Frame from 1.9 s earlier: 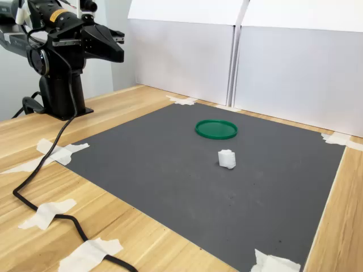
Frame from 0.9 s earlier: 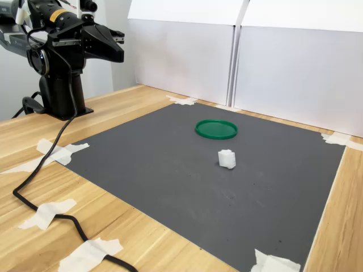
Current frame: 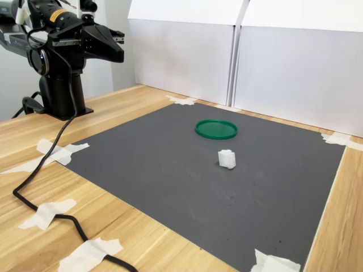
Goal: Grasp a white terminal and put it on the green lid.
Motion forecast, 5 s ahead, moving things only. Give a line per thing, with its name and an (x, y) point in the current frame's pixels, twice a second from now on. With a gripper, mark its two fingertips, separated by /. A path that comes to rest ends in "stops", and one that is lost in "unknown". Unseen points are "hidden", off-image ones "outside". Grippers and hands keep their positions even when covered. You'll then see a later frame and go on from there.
gripper: (122, 58)/(122, 58) (126, 57)/(126, 57) (139, 71)/(139, 71) (162, 72)/(162, 72) (186, 83)/(186, 83) (199, 92)/(188, 105) (215, 103)/(206, 120) (230, 116)/(224, 135) (232, 114)/(230, 132) (232, 126)/(229, 145) (235, 117)/(232, 136)

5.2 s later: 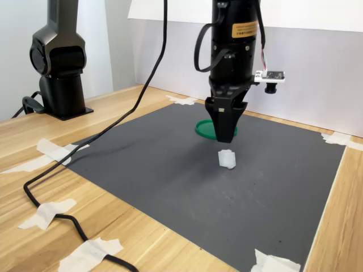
white terminal block: (227, 159) (227, 159) (227, 159) (227, 159) (227, 159) (227, 159) (222, 137) (216, 116) (215, 113) (212, 120) (210, 123)
gripper: (230, 122)/(224, 141) (224, 127)/(215, 146) (226, 133)/(217, 153) (229, 143)/(220, 164) (230, 148)/(222, 168) (227, 156)/(225, 161) (227, 131)/(226, 135) (222, 97)/(222, 100) (214, 111)/(214, 114) (215, 114)/(215, 121) (222, 93)/(220, 101)

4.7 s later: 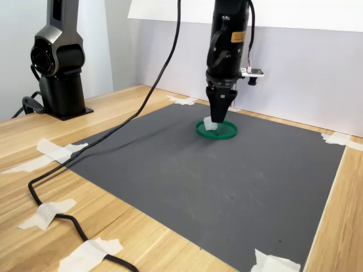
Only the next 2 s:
gripper: (217, 110)/(217, 121) (218, 73)/(217, 74) outside (113, 36)/(113, 36) (108, 64)/(108, 64)

